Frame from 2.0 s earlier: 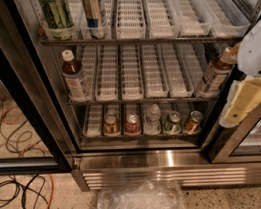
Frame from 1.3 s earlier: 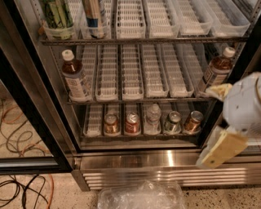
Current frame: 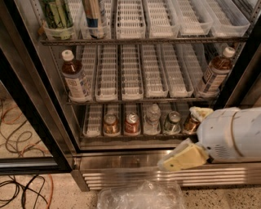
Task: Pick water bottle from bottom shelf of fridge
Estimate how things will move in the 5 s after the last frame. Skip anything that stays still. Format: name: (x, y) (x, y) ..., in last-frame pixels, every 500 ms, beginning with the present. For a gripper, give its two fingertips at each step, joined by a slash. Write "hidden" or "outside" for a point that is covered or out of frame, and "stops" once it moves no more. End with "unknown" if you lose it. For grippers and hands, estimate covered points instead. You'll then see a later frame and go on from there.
robot gripper: (160, 166)/(191, 109) (123, 175)/(164, 128) (110, 173)/(155, 138) (108, 168)/(154, 141) (115, 168)/(162, 142) (126, 168)/(175, 144) (137, 169)/(187, 146) (145, 168)/(195, 145) (148, 164)/(196, 139) (152, 159)/(197, 133) (152, 158)/(196, 132)

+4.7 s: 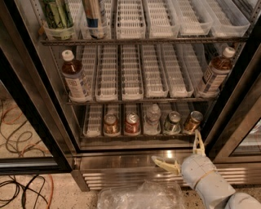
robot gripper: (153, 158)/(197, 131) (152, 159)/(195, 132) (143, 161)/(186, 134) (134, 161)/(178, 136) (135, 158)/(178, 136) (135, 155)/(178, 135) (135, 149)/(179, 132) (137, 147)/(173, 135) (140, 145)/(167, 136) (145, 141)/(161, 136) (142, 140)/(162, 134)

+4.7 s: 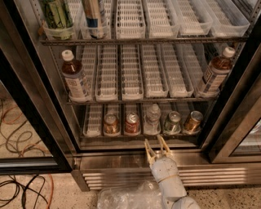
robot gripper: (146, 140)/(159, 136) (140, 141)/(163, 133) (139, 138)/(164, 130) (140, 133)/(163, 127) (140, 129)/(163, 123) (140, 125)/(163, 119) (140, 122)/(162, 117) (141, 118)/(162, 113) (142, 113)/(162, 110) stops

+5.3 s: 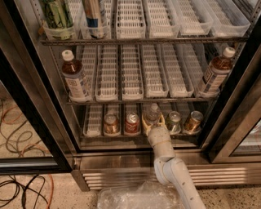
clear water bottle: (152, 118) (152, 117) (151, 117) (151, 115) (150, 115) (151, 115) (152, 115) (152, 113) (152, 112) (153, 113) (159, 117)
robot gripper: (143, 113)/(160, 111) (143, 113)/(160, 111) (142, 113)/(159, 111) (142, 111)/(159, 108) (142, 110)/(159, 107) (142, 109)/(159, 107) (143, 109)/(160, 106) (143, 108)/(159, 105) (143, 107)/(159, 104) (143, 108)/(160, 106) (149, 112)/(166, 109)

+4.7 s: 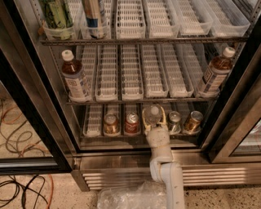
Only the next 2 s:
clear water bottle: (153, 115) (158, 120) (157, 129) (155, 139) (153, 149)
robot gripper: (144, 109)/(161, 107) (148, 116)/(165, 112) (146, 125)/(164, 121) (144, 136)/(162, 130) (141, 147)/(160, 139)

